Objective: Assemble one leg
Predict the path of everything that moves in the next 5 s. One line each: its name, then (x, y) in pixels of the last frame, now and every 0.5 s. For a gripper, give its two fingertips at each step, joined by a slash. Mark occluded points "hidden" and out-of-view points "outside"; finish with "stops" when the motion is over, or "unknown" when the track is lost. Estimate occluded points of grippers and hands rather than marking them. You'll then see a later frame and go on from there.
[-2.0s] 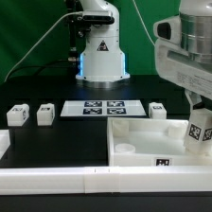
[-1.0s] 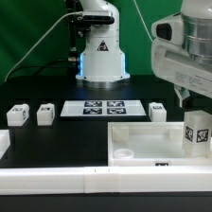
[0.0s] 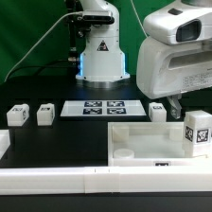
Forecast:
white square tabletop: (160, 147) (160, 147) (160, 147) (160, 147) (161, 147) (161, 146) (160, 143) (160, 139) (159, 146) (159, 148) (159, 148)
gripper: (183, 115)/outside (179, 119)/outside (176, 124)/outside (186, 122)/(202, 118) (188, 121)/(205, 118) (191, 118)/(210, 120) (197, 116)/outside (203, 115)/outside (198, 110)/outside (190, 110)/outside (178, 117)/outside

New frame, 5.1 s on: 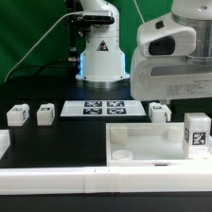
gripper: (176, 119)/outside (177, 122)/outside (178, 129)/outside (180, 132)/outside (189, 131)/(208, 129) (188, 130)/(208, 130) (190, 129)/(208, 132) (196, 127)/(208, 133) (198, 127)/(206, 134) (187, 125)/outside (180, 129)/outside

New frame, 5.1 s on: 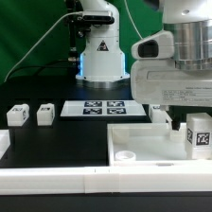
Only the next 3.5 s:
white table leg with tags: (199, 137) (199, 137) (199, 137) (199, 137) (189, 137) (178, 137) (176, 138) (178, 138)
white square tabletop: (161, 148) (161, 148) (161, 148) (161, 148) (154, 147) (146, 146) stops
gripper: (179, 130)/outside (178, 134)/outside (185, 133)/(210, 128) (189, 132)/(207, 129) (184, 131)/(204, 132) (170, 130)/(189, 135) (158, 129)/(194, 137) (157, 129)/(196, 138)

